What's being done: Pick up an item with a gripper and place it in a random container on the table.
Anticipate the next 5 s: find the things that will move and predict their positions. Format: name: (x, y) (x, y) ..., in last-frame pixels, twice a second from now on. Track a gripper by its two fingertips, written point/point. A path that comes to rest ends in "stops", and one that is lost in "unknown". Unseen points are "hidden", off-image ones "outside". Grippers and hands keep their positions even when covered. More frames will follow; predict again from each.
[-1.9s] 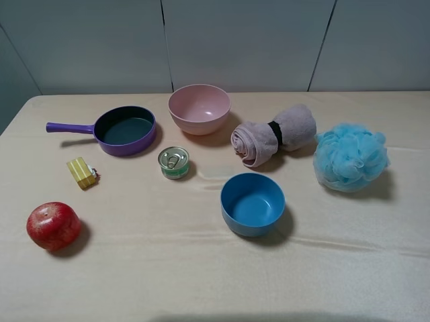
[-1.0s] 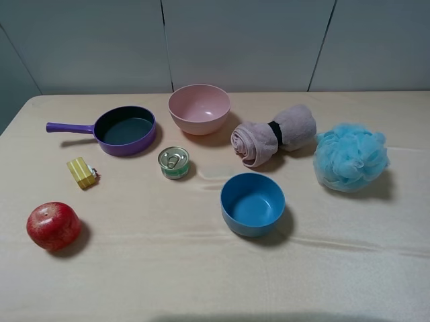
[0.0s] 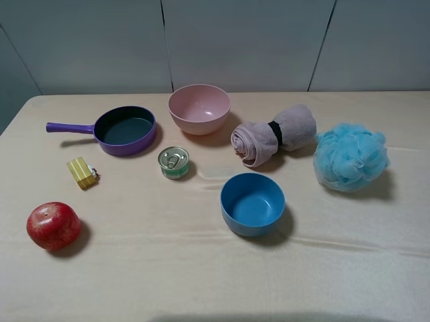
black robot gripper: outside outside outside (396, 114)/(413, 104) (361, 115)/(390, 111) (347, 124)/(377, 115) (335, 135)/(367, 124) (328, 153)/(362, 140) (326, 161)/(359, 146) (325, 162)/(358, 147) (333, 160)/(349, 152)

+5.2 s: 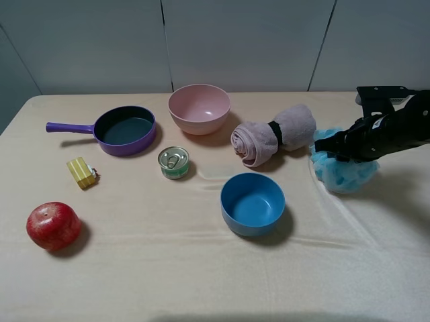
blue mesh bath sponge: (345, 160) (345, 160) (343, 151) (338, 134) (305, 87) (271, 56) (241, 43) (228, 44) (219, 56) (211, 68) (209, 73)
black robot gripper: (335, 160)/(346, 153) (336, 158)/(347, 152) (334, 147)/(346, 141) (327, 124)/(340, 120) (294, 74)/(306, 70) (261, 41)/(273, 38) (231, 28)/(244, 26) (219, 29)/(231, 26) (211, 42)/(223, 39) (203, 54)/(215, 52) (201, 60)/(212, 57)

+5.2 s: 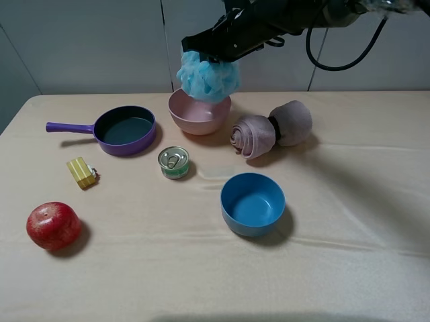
blue mesh bath sponge: (209, 74) (208, 87) (198, 91) (190, 94) (190, 93) (194, 96) (198, 100) stops
black robot gripper: (201, 62)/(212, 59) (200, 74)/(211, 71) (189, 78)/(201, 75) (180, 80)/(192, 78) (180, 79)/(192, 76) (179, 83)/(200, 76) (177, 87)/(208, 75) (174, 93)/(213, 79) (173, 97)/(218, 82) (184, 103)/(228, 85) (207, 107)/(248, 87)

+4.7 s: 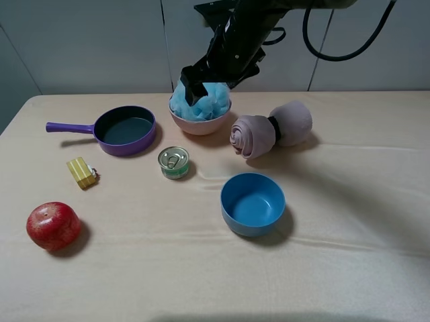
black robot gripper: (191, 105)/(232, 87) (216, 108)/(258, 86) (246, 111)/(288, 91) (285, 115)/(326, 104) (324, 118)/(363, 116) (374, 131)/(403, 133) (408, 143)/(429, 145) outside outside outside outside

